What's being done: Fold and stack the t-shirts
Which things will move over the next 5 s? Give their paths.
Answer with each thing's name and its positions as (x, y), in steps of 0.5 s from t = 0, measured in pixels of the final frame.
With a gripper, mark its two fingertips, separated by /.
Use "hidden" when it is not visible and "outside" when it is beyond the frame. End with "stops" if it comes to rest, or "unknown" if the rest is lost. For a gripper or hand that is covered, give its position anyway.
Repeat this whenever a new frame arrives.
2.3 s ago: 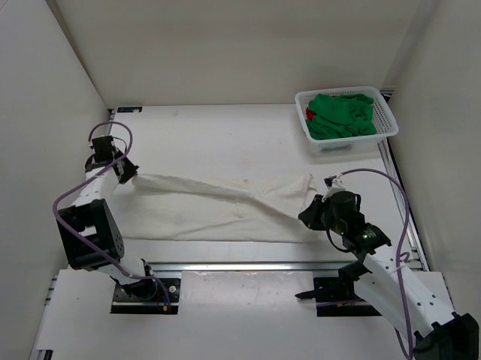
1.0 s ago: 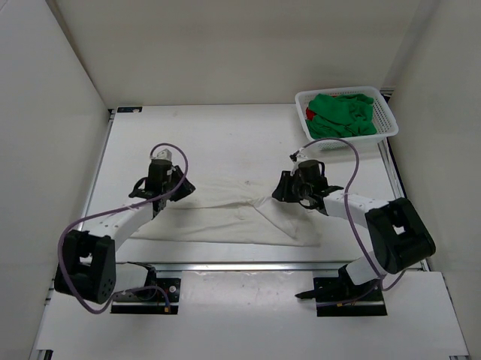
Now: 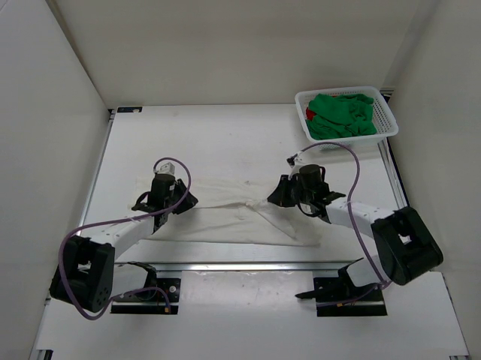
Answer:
robot's left gripper: (193, 202)/(197, 200) (198, 195)/(202, 194) (202, 180)/(205, 179) (202, 197)/(206, 195) (202, 199)/(206, 197) (202, 198)/(206, 196) (203, 193)/(206, 192) (197, 191)/(200, 189) (182, 184)/(184, 181) (176, 188)/(177, 185) (175, 188)/(176, 184)
robot's right gripper: (267, 199)/(269, 199) (258, 224)/(260, 223) (263, 213)/(265, 212) (253, 228)/(259, 226) (249, 228)/(255, 226) (250, 226)/(251, 225) (241, 226)/(243, 225) (250, 212)/(254, 211) (311, 182)/(315, 184) (305, 183)/(309, 185) (302, 182)/(305, 184)

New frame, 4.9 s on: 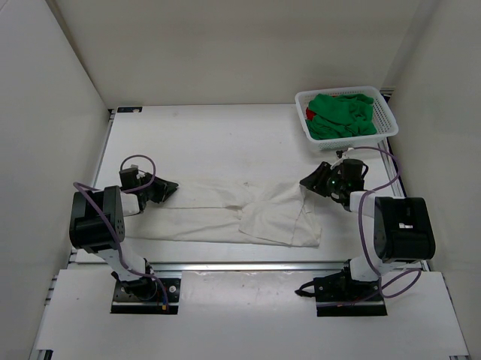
white t-shirt: (222, 212) (222, 212) (222, 212) (222, 212) (214, 199) (191, 180) (188, 177) (187, 177) (179, 178) (176, 176) (175, 175)
robot's left gripper: (175, 188)/(176, 185) (171, 187)/(172, 184) (162, 187)/(162, 184) (179, 161)/(182, 158) (190, 187)/(194, 185) (186, 190)/(192, 188) (184, 190)/(189, 189) (188, 192)/(193, 191) (189, 192)/(195, 191) (181, 181)/(186, 179) (180, 178)/(185, 176)
robot's right gripper: (301, 181)/(306, 184) (309, 184)/(311, 185) (314, 186)/(316, 188) (286, 183)/(287, 183) (245, 174)/(247, 175) (226, 129)/(227, 129) (226, 193)/(228, 193) (260, 184)/(262, 185) (227, 148)/(229, 148) (227, 130)/(229, 129) (231, 174)/(235, 173)

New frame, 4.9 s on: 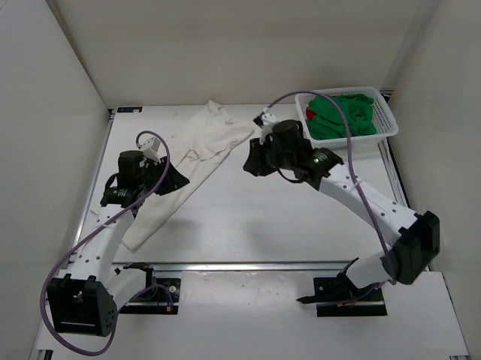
white t-shirt: (175, 175) (175, 175) (175, 175) (180, 177) (230, 182) (233, 182) (233, 182) (234, 183) (230, 184) (230, 168) (229, 163)
robot's left gripper: (182, 182)/(187, 180) (179, 164)/(184, 162) (180, 165)/(186, 163) (181, 169)/(187, 167) (199, 203)/(204, 201) (195, 242)/(202, 240) (201, 245)/(208, 244) (207, 250)/(208, 250) (204, 254)/(204, 254) (199, 185)/(199, 185) (199, 174)/(199, 174)
robot's right gripper: (242, 170)/(246, 168) (203, 203)/(209, 203) (189, 192)/(194, 192) (196, 193)/(198, 193) (268, 184)/(272, 185) (267, 227)/(273, 227) (268, 251)/(275, 251) (269, 253)/(271, 253) (269, 247)/(271, 247) (266, 175)/(267, 175) (259, 158)/(260, 159)

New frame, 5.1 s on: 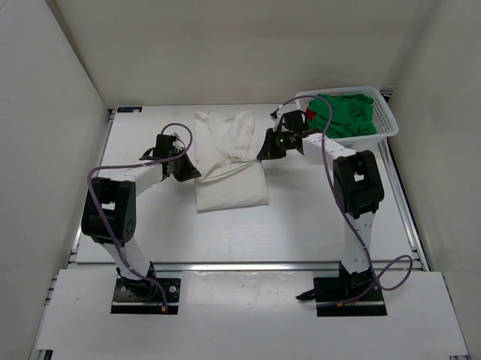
white t-shirt: (229, 163) (229, 162) (229, 162) (229, 162) (229, 163) (228, 163) (228, 163) (233, 167) (240, 172) (246, 178) (250, 165)
robot's left gripper: (199, 174)/(199, 174) (195, 154)/(198, 152) (216, 197)/(219, 195) (212, 206)/(214, 205) (191, 207)/(198, 203) (195, 210)/(202, 207) (199, 208)/(199, 208) (196, 222)/(196, 222) (196, 233)/(196, 233) (211, 173)/(211, 173) (219, 144)/(219, 144)
robot's right gripper: (258, 158)/(259, 158) (259, 151)/(265, 152) (230, 171)/(232, 171) (233, 165)/(234, 166) (251, 169)/(253, 169) (265, 197)/(274, 199) (263, 201)/(265, 201) (262, 224)/(263, 224) (271, 223)/(272, 223) (280, 182)/(281, 182) (284, 145)/(285, 146)

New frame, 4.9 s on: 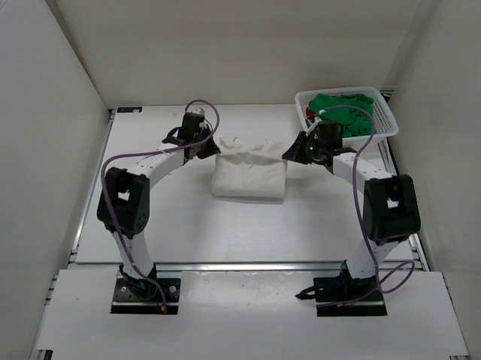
white t-shirt: (250, 169) (251, 155) (253, 149) (255, 145) (193, 140) (130, 135) (126, 130) stops
robot's left gripper: (218, 151)/(218, 151) (213, 136)/(220, 132) (207, 150)/(219, 142) (229, 148)/(229, 148) (149, 132)/(149, 132) (127, 154)/(127, 154) (124, 158)/(131, 141) (147, 153)/(160, 138) (252, 204)/(265, 206) (236, 215)/(248, 217) (240, 211)/(252, 212)
robot's right gripper: (283, 156)/(285, 157) (275, 125)/(279, 126) (278, 108)/(288, 110) (261, 165)/(269, 165) (254, 190)/(261, 189) (242, 207)/(248, 205) (246, 200)/(255, 198) (267, 147)/(268, 147) (339, 105)/(345, 107) (335, 113)/(346, 116) (342, 106)/(344, 106)

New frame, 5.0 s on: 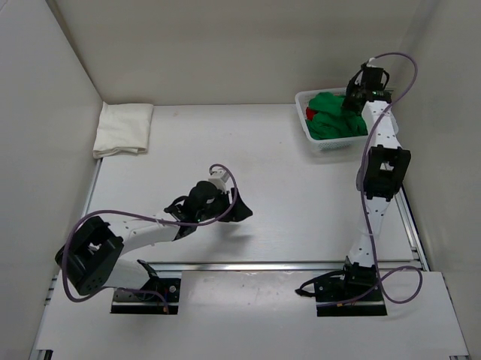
green t-shirt: (340, 115) (348, 82) (259, 159) (217, 190) (217, 187) (222, 183) (231, 175) (238, 169) stops
robot's left gripper: (240, 211)/(252, 212) (220, 184)/(231, 181) (170, 178)/(179, 170) (174, 191)/(186, 184) (177, 222)/(188, 216) (197, 189)/(197, 189) (190, 163)/(202, 156) (167, 209)/(175, 203) (175, 201)/(181, 197) (179, 199)/(179, 199) (184, 190)/(184, 190)
robot's right gripper: (342, 105)/(344, 106) (329, 52)/(332, 51) (262, 87)/(263, 86) (274, 161)/(279, 162) (277, 211)/(286, 212) (273, 208)/(275, 208) (282, 218)/(288, 219) (282, 218)/(288, 219) (282, 217)/(288, 218) (287, 218)/(295, 219) (276, 216)/(282, 217)

